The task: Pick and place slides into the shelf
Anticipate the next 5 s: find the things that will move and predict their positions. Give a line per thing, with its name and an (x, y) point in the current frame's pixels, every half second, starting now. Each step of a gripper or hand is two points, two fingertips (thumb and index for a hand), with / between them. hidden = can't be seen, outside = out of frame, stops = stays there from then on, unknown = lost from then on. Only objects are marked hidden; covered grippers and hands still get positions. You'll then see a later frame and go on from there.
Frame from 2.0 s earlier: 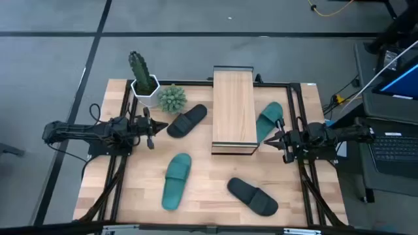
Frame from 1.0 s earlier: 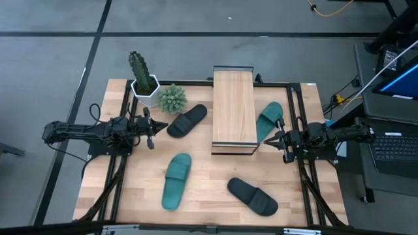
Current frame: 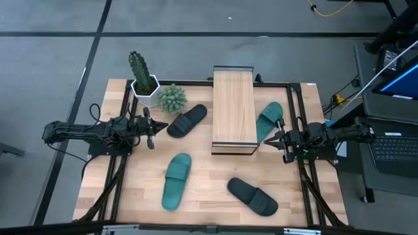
robot's left gripper: (169, 125)/(169, 125) (169, 125)/(169, 125) (169, 125)/(169, 125) (169, 125)/(169, 125) (169, 125)/(169, 125) (169, 125)/(169, 125) (169, 134)/(169, 134) (169, 129)/(169, 129) (169, 130)/(169, 130) (169, 131)/(169, 131) (169, 127)/(169, 127)
robot's right gripper: (264, 143)/(264, 142) (264, 143)/(264, 142) (264, 143)/(264, 142) (264, 143)/(264, 142) (264, 143)/(264, 142) (264, 143)/(264, 142) (266, 142)/(266, 140) (264, 129)/(264, 128) (264, 129)/(264, 128) (268, 116)/(268, 115) (273, 111)/(274, 110)

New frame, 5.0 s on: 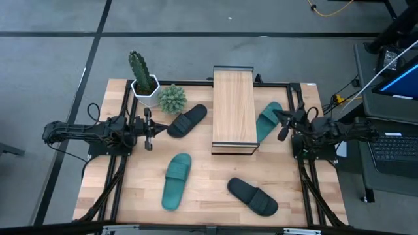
robot's left gripper: (169, 127)/(169, 127) (169, 128)/(169, 128) (169, 128)/(169, 128) (167, 130)/(167, 130) (173, 135)/(173, 135) (176, 142)/(176, 142) (181, 156)/(181, 156) (180, 168)/(180, 168) (176, 172)/(176, 172) stops

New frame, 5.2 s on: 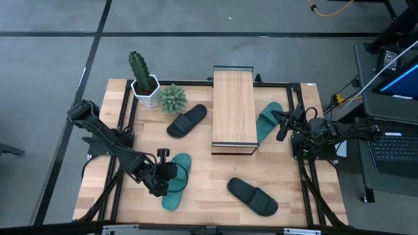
green slide sandal: (176, 181) (176, 181) (176, 181) (177, 181) (177, 180) (175, 181) (173, 180) (173, 172) (180, 157) (193, 141) (205, 127)
robot's left gripper: (175, 171)/(175, 171) (174, 169)/(174, 176) (174, 171)/(174, 178) (176, 169)/(176, 175) (176, 169)/(176, 175) (175, 173)/(175, 173) (171, 170)/(171, 170) (170, 160)/(170, 160) (178, 145)/(178, 145) (197, 137)/(197, 137) (209, 116)/(209, 116)

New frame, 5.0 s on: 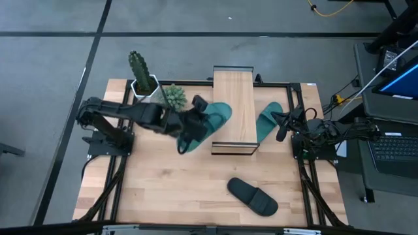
green slide sandal: (205, 127) (215, 114) (220, 106) (221, 102) (223, 97) (224, 89) (228, 85) (232, 84) (235, 83) stops
human hand: outside outside outside outside (200, 234)/(205, 232) (202, 233)/(208, 229) (207, 231)/(213, 227) (216, 221)/(221, 216) (222, 212)/(227, 207) (222, 208)/(227, 203) (222, 204)/(227, 197)
robot's left gripper: (209, 116)/(209, 116) (220, 106)/(220, 106) (222, 100)/(222, 100) (225, 97)/(225, 97) (228, 91)/(228, 91) (225, 83)/(225, 83) (230, 78)/(230, 78) (241, 73)/(241, 73) stops

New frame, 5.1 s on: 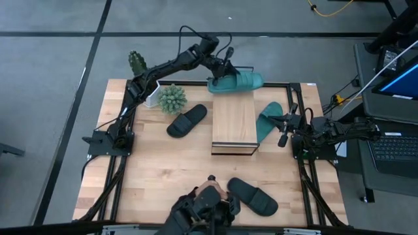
human hand: (222, 203)/(227, 196) (221, 201)/(226, 194) (221, 202)/(226, 195) (220, 200)/(225, 194) (220, 199)/(224, 192) (219, 201)/(223, 193) (218, 203)/(222, 192) (217, 204)/(220, 192) (216, 203)/(219, 191) (213, 206)/(216, 193) (209, 213)/(210, 200)
robot's left gripper: (239, 74)/(239, 75) (237, 73)/(237, 73) (238, 74)/(238, 75) (239, 73)/(239, 74) (239, 71)/(239, 72) (241, 70)/(240, 71) (242, 70)/(240, 75) (242, 68)/(239, 74) (239, 70)/(236, 76) (238, 69)/(235, 75) (235, 66)/(232, 73)

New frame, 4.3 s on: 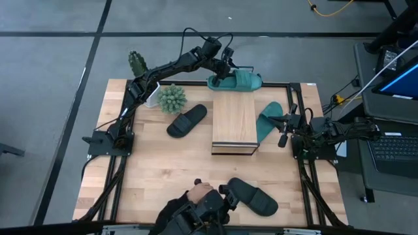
human hand: (215, 203)/(217, 191) (210, 211)/(212, 197) (206, 219)/(206, 204) (210, 226)/(215, 214) (215, 234)/(221, 230) (213, 233)/(220, 224) (213, 232)/(220, 222) outside outside outside outside
robot's left gripper: (238, 69)/(235, 75) (236, 67)/(233, 73) (234, 67)/(233, 74) (236, 78)/(235, 84) (238, 93)/(238, 93) (236, 92)/(236, 92) (234, 86)/(234, 86) (238, 92)/(238, 92) (235, 91)/(235, 91) (244, 88)/(244, 88) (234, 94)/(234, 94)

